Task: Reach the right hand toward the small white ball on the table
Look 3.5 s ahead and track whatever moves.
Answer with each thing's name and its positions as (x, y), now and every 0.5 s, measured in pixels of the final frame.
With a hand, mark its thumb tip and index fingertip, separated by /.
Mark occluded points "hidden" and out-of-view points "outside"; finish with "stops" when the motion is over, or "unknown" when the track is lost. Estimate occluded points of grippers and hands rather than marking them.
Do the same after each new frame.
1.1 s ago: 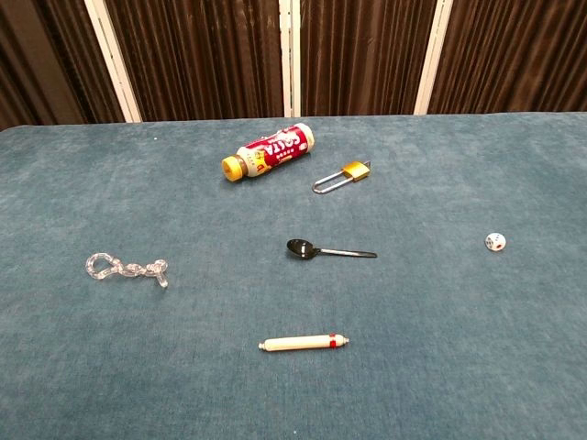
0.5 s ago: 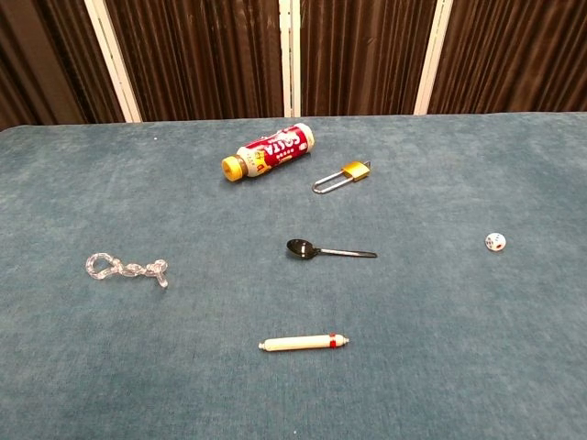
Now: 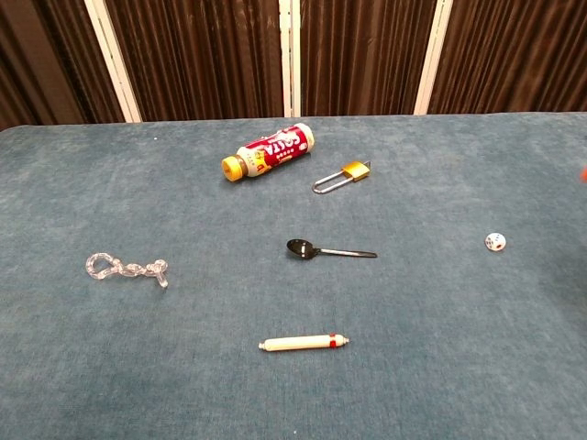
small white die: (495, 242) (495, 242) (495, 242) (495, 242) (490, 232) (482, 206) (483, 184) (471, 203)
right robot hand: (585, 220)/(583, 178) (520, 236)/(505, 202) (503, 244)/(490, 218) (503, 248)/(496, 229) (495, 237)/(491, 223) (488, 206)/(482, 190) (512, 168)/(492, 143) (544, 190)/(516, 145)

